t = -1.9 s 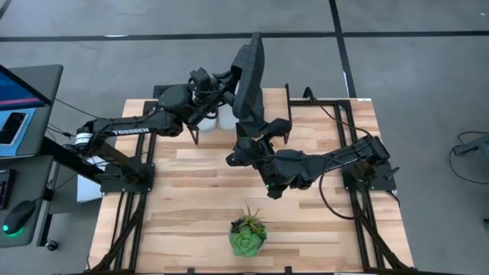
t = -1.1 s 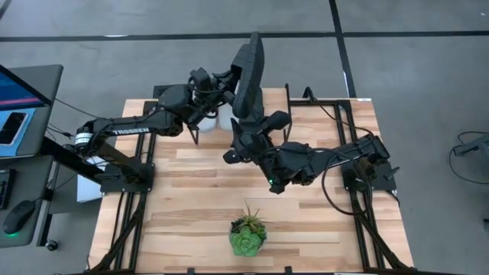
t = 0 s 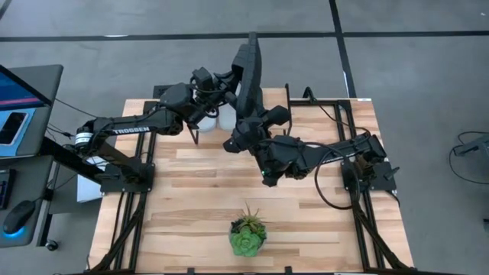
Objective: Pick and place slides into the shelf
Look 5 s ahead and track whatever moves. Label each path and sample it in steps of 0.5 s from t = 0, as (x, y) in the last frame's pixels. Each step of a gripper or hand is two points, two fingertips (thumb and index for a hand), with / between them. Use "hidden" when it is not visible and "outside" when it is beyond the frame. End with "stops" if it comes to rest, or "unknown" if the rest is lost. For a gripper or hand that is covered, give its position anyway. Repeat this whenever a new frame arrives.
black slide sandal: (248, 75) (246, 74) (245, 74) (245, 77) (238, 78) (251, 74) (293, 48) (317, 30) (334, 14) (343, 11) (316, 61)
robot's left gripper: (244, 72)/(244, 72) (245, 73)/(245, 73) (245, 77)/(245, 77) (247, 79)/(250, 83) (234, 81)/(241, 90) (223, 92)/(229, 103) (206, 97)/(212, 108) (196, 96)/(202, 107) (193, 94)/(200, 104) stops
robot's right gripper: (239, 105)/(253, 94) (245, 99)/(248, 97) (245, 101)/(248, 100) (245, 104)/(247, 102) (243, 103)/(246, 102) (256, 94)/(259, 92) (301, 72)/(305, 70) (372, 34)/(376, 33) outside (348, 17)/(351, 14) (320, 75)/(321, 72)

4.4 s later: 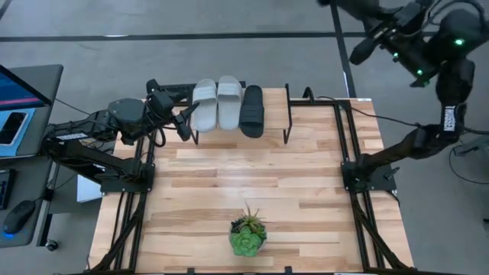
black slide sandal: (348, 2) (321, 51) (294, 100) (293, 136) (285, 146) (272, 122) (280, 121) (288, 125) (288, 122) (288, 118) (288, 117)
robot's left gripper: (192, 93)/(199, 102) (192, 93)/(199, 101) (191, 94)/(198, 103) (191, 95)/(198, 104) (191, 96)/(198, 105) (191, 97)/(198, 106) (191, 99)/(197, 107) (191, 99)/(198, 108) (193, 101)/(200, 110) (200, 105)/(206, 114) (199, 104)/(206, 113)
robot's right gripper: (358, 7)/(361, 4) (326, 72)/(326, 70) (314, 94)/(315, 92) (321, 137)/(321, 135) (296, 134)/(295, 133) (286, 108)/(286, 106) (294, 111)/(294, 109) (299, 116)/(299, 115) (301, 107)/(301, 105) stops

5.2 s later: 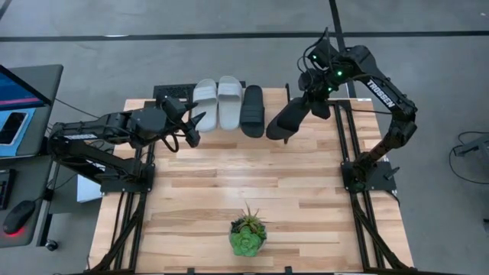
black slide sandal: (288, 118) (287, 113) (284, 112) (282, 110) (280, 108) (278, 106) (276, 105) (274, 104) stops
robot's right gripper: (301, 108)/(300, 107) (301, 101)/(301, 99) (294, 101)/(294, 99) (294, 91)/(294, 89) (290, 88)/(290, 86) (289, 86)/(289, 84) (285, 86)/(284, 84) (281, 84)/(281, 79) (281, 85)/(281, 76) stops

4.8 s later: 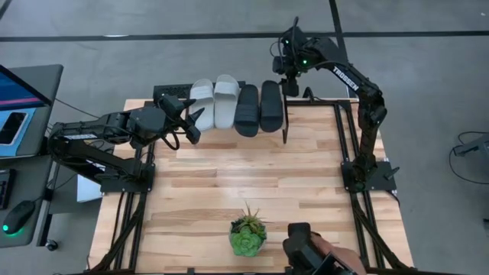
hand on the right: (315, 250)/(311, 235) (317, 267)/(314, 251) outside outside outside outside outside outside outside outside outside
robot's left gripper: (197, 101)/(204, 108) (195, 99)/(202, 108) (169, 92)/(173, 96) (151, 108)/(151, 108) (155, 125)/(155, 125) (155, 130)/(155, 130) (155, 130)/(155, 130) (155, 130)/(155, 130) (155, 130)/(155, 130) (158, 133)/(158, 133) (197, 148)/(197, 148)
robot's right gripper: (278, 84)/(278, 74) (280, 82)/(280, 80) (283, 64)/(283, 64) (310, 68)/(310, 68) (283, 111)/(283, 111) (254, 142)/(254, 142) (244, 151)/(244, 151) (246, 140)/(246, 140) (248, 133)/(248, 133) (243, 142)/(243, 142) (251, 109)/(251, 109)

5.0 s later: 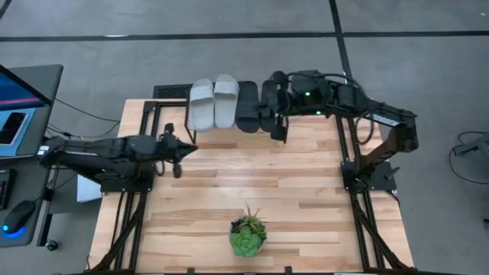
robot's left gripper: (197, 148)/(197, 148) (206, 139)/(206, 139) (203, 132)/(203, 132) (198, 132)/(198, 132) (193, 128)/(193, 128) (147, 123)/(147, 123) (154, 142)/(154, 142) (155, 143)/(155, 143) (163, 143)/(163, 143) (178, 149)/(178, 149) (186, 155)/(186, 155)
robot's right gripper: (251, 109)/(251, 109) (255, 111)/(255, 111) (256, 114)/(256, 114) (256, 114)/(256, 114) (255, 115)/(255, 115) (271, 104)/(271, 104) (291, 116)/(291, 116) (296, 140)/(296, 140) (304, 149)/(304, 149) (319, 154)/(319, 154) (314, 162)/(314, 162)

